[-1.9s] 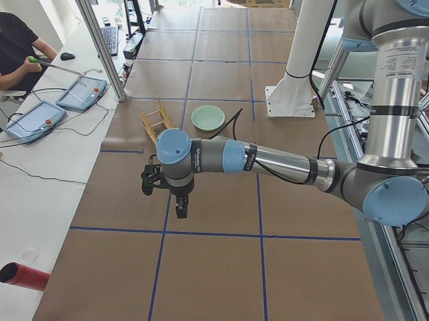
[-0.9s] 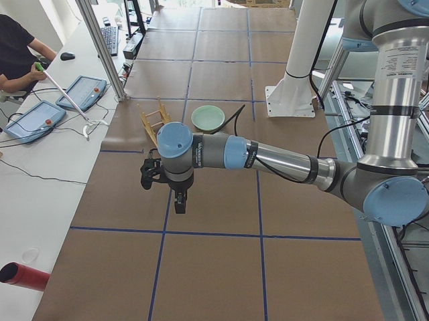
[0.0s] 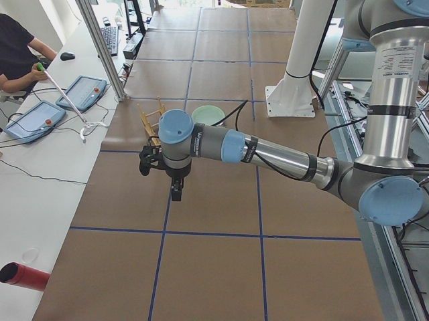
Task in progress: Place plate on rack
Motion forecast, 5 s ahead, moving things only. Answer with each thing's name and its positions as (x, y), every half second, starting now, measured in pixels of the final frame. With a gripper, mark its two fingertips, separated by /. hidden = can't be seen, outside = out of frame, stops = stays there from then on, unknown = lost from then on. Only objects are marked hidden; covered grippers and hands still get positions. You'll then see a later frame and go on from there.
light green plate: (208, 118) (208, 118) (208, 118) (208, 118) (208, 118) (208, 118) (208, 118) (205, 112) (202, 106) (182, 95) (160, 85)
robot's left gripper: (178, 197)/(181, 174) (178, 140)/(180, 122) (198, 109)/(195, 95) (212, 108)/(208, 97) (206, 107)/(203, 96) (203, 112)/(201, 102) (204, 113)/(202, 105) (204, 109)/(204, 108) (199, 94)/(199, 94) (183, 66)/(183, 66) (156, 51)/(156, 51)

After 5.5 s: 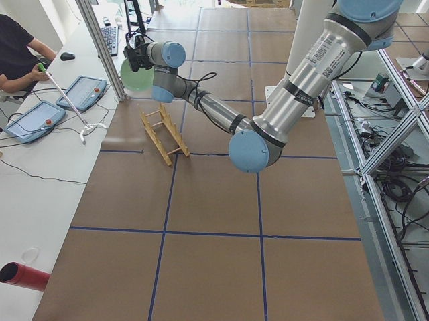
light green plate: (138, 74) (141, 81) (144, 89) (146, 95) (146, 98) (147, 100) (150, 104) stops
robot's left gripper: (136, 53)/(136, 52) (142, 65)/(142, 64) (144, 72)/(144, 71) (143, 74)/(143, 74) (142, 76)/(142, 76) (145, 82)/(144, 81) (147, 85)/(147, 84) (148, 86)/(148, 85) (149, 89)/(148, 84) (148, 92)/(143, 73) (147, 107)/(146, 88)

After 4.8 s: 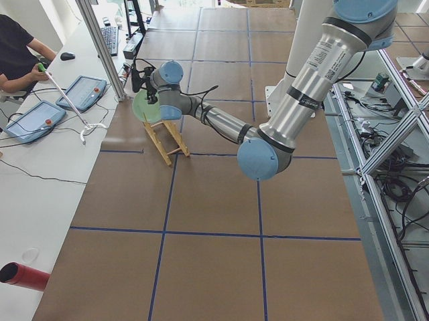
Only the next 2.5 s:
robot's left gripper: (147, 98)/(145, 79) (149, 131)/(152, 113) (161, 185)/(169, 166) (181, 220)/(188, 198) (195, 239)/(203, 215) (190, 237)/(197, 212)

